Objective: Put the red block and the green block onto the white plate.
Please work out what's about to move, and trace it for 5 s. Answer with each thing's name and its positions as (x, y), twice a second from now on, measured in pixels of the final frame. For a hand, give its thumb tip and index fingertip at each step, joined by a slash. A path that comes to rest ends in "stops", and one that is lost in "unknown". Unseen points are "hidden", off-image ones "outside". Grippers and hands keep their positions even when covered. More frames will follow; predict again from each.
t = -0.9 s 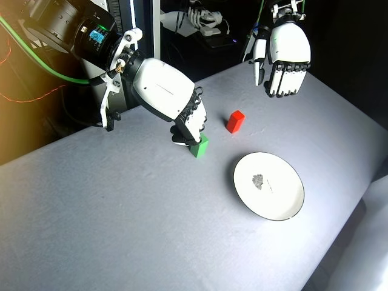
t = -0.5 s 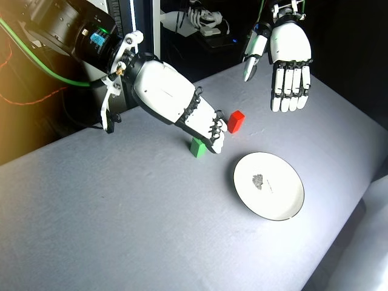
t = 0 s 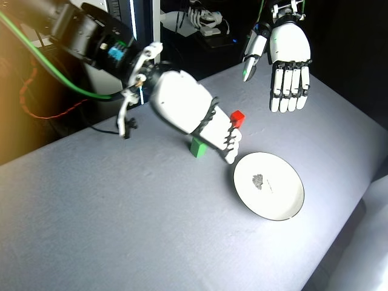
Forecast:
left robot hand: (205, 125)/(239, 136) (205, 128)/(242, 144) (202, 132)/(236, 146) (199, 136)/(229, 148) (198, 139)/(226, 150) (197, 142)/(224, 152) (197, 145)/(221, 154) (196, 145)/(220, 154) (196, 145)/(219, 154) (196, 146)/(216, 154) (196, 149)/(211, 155)
right robot hand: (244, 81)/(274, 111) (232, 83)/(263, 115) (228, 92)/(254, 121) (225, 101)/(245, 127) (226, 106)/(243, 130) (229, 110)/(244, 133) (232, 115)/(244, 135) (231, 115)/(243, 136) (230, 115)/(243, 136) (230, 116)/(242, 135) (233, 115)/(239, 130)

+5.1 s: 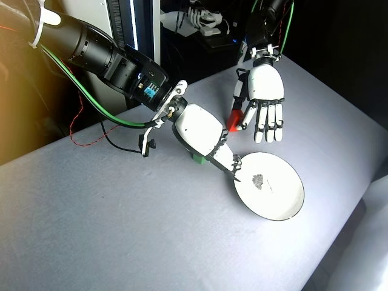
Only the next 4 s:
red block: (234, 121) (236, 120) hidden hidden hidden (276, 155) (277, 164) hidden hidden
green block: (201, 152) (227, 152) (254, 166) (258, 174) hidden hidden hidden hidden hidden
left robot hand: (196, 149)/(210, 155) (219, 149)/(237, 157) (244, 162)/(265, 169) (248, 171)/(268, 178) (246, 177)/(267, 184) (244, 177)/(272, 186) (242, 175)/(290, 188) (250, 169)/(309, 183) (255, 167)/(307, 178)
right robot hand: (233, 115)/(238, 129) (238, 116)/(244, 129) (254, 120)/(264, 135) (262, 134)/(275, 150) (268, 143)/(280, 161) (268, 145)/(285, 167) (255, 142)/(297, 181) (246, 127)/(284, 164) (227, 99)/(255, 129)

